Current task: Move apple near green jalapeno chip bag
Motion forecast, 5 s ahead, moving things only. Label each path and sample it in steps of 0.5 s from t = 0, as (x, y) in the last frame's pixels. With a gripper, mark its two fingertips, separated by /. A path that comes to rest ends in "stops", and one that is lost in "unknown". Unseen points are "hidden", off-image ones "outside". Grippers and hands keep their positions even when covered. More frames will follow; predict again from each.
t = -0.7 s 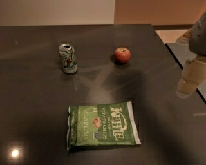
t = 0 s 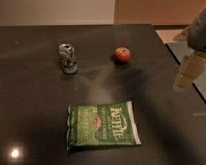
robot gripper: (178, 90)/(174, 39) (168, 80)/(167, 36) (158, 71)/(160, 32) (147, 66)/(151, 33) (137, 63)/(143, 35) (132, 63)/(139, 38) (129, 64)/(136, 39) (126, 64)/(134, 40) (124, 65)/(131, 40) (122, 65)/(128, 42) (121, 63)/(125, 47)

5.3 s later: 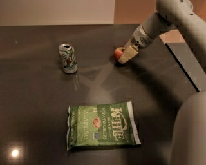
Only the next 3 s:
red apple: (121, 55) (121, 58) (119, 64) (116, 74) (115, 83) (116, 89) (117, 90)
robot gripper: (120, 62)/(123, 50) (121, 65)/(122, 51) (120, 72)/(119, 55) (118, 83)/(116, 64) (118, 93)/(114, 72) (119, 99)/(114, 77) (119, 101)/(115, 79)

